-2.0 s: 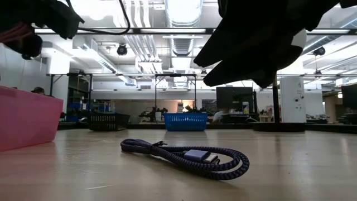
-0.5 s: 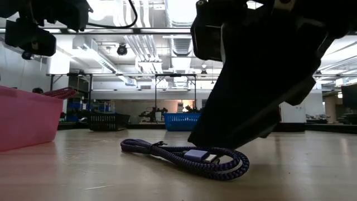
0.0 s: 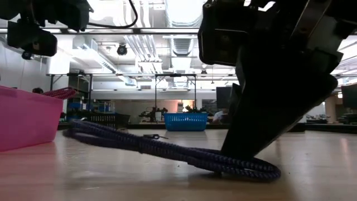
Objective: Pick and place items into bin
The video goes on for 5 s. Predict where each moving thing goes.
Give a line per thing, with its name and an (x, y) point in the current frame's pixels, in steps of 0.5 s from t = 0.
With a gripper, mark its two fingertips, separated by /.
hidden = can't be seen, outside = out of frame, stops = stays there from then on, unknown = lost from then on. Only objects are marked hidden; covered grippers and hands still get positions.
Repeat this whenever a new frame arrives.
purple braided cable: (172, 151) (151, 100) hidden hidden hidden hidden hidden hidden hidden hidden hidden
robot's left gripper: (13, 44)/(5, 19) (53, 43)/(43, 20) outside outside outside outside outside outside outside outside (35, 78)/(26, 65)
robot's right gripper: (224, 171)/(224, 172) (180, 113)/(180, 113) (180, 25)/(180, 25) outside outside outside (163, 3)/(164, 6) (167, 15)/(168, 18) (169, 19)/(170, 21) (173, 26)/(174, 28) (173, 27)/(175, 29)

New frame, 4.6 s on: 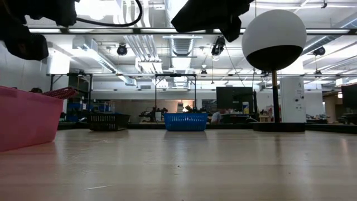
red braided cable: (46, 97) (46, 97) (46, 97) (39, 91) (27, 80) (8, 58) (2, 39) (2, 53) hidden hidden hidden
robot's left gripper: outside (32, 84)/(24, 72) (26, 107)/(24, 98) (25, 107)/(24, 102) (11, 103)/(11, 102) outside outside outside outside outside outside
robot's right gripper: (173, 27)/(174, 29) (174, 29)/(176, 31) (177, 34)/(178, 36) (177, 34)/(179, 36) (177, 34)/(179, 36) (178, 34)/(179, 36) (178, 34)/(179, 36) (178, 35)/(179, 37) (179, 36)/(180, 38) (177, 27)/(178, 29) outside

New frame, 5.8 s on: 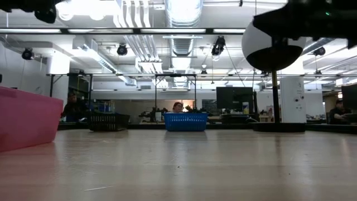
robot's left gripper: outside (75, 10)/(75, 10) (78, 37)/(78, 37) (79, 37)/(79, 37) (78, 46)/(78, 46) (77, 46)/(77, 46) (78, 49)/(78, 49) stops
robot's right gripper: (249, 19)/(248, 21) (270, 34)/(269, 36) (270, 40)/(270, 40) (271, 45)/(271, 45) (281, 32)/(281, 32) (278, 42)/(278, 42) (278, 45)/(278, 45) stops

